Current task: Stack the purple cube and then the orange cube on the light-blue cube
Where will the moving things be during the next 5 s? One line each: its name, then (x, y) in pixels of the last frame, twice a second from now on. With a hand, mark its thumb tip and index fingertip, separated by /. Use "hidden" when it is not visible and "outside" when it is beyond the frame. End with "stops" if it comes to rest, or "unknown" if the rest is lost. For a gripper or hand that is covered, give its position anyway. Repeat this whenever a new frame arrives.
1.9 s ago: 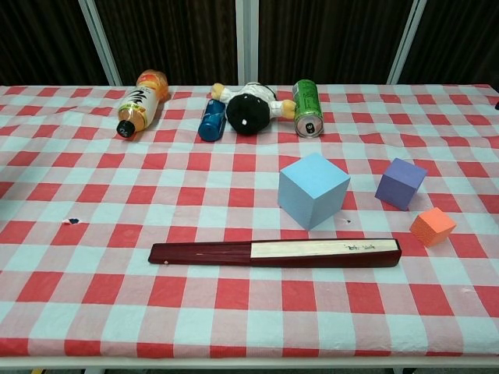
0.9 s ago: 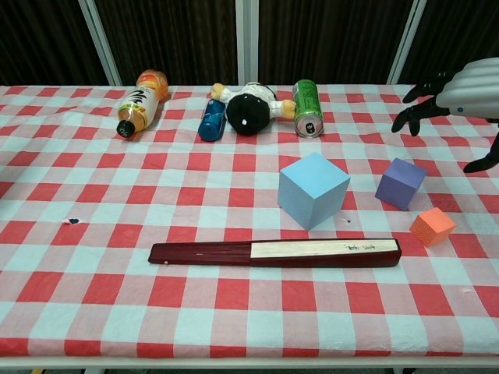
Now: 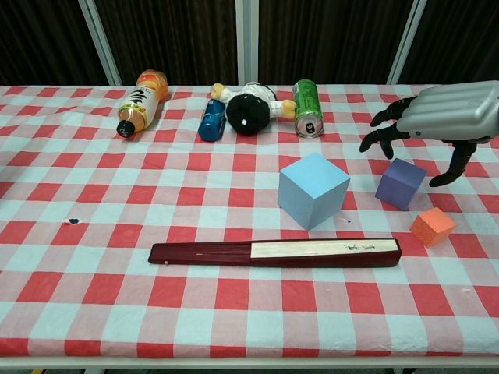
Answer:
purple cube: (401, 184) (400, 183) (399, 160) (375, 126) (350, 128) (335, 152) (327, 153) (323, 156) stops
five-fingered robot hand: (430, 184)/(361, 150) (420, 186)/(362, 158) (416, 163)/(364, 135) (393, 130)/(341, 91) (367, 131)/(315, 92) (351, 153)/(297, 125) (342, 154)/(291, 126) (337, 158)/(286, 129) (337, 161)/(286, 132) (339, 162)/(286, 131) (337, 159)/(283, 125)

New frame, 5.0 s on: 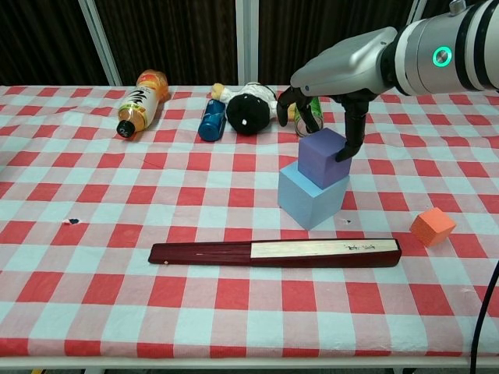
orange cube: (433, 227) (433, 227) (433, 227) (433, 227) (433, 227) (433, 226) (439, 203) (420, 144) (368, 107) (342, 114) (337, 123)
five-fingered robot hand: (337, 159)/(283, 125) (391, 158)/(330, 119) (485, 181)/(418, 136) (484, 216)/(423, 177) (457, 235)/(396, 200) (446, 235)/(389, 202) (446, 212)/(391, 179) (428, 152)/(369, 118) (376, 114)/(314, 85) (350, 120)/(290, 95) (345, 129)/(285, 104)

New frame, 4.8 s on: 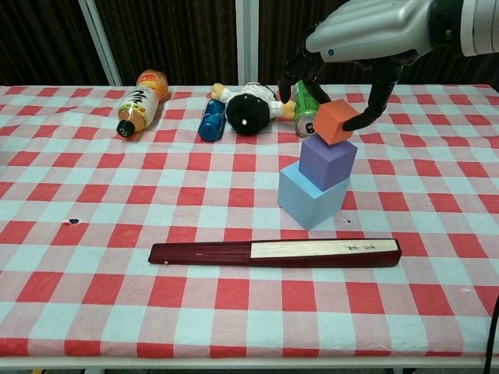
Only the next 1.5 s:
five-fingered robot hand: (344, 127)/(285, 101) (346, 133)/(286, 107) (344, 137)/(283, 111) (349, 140)/(279, 108)

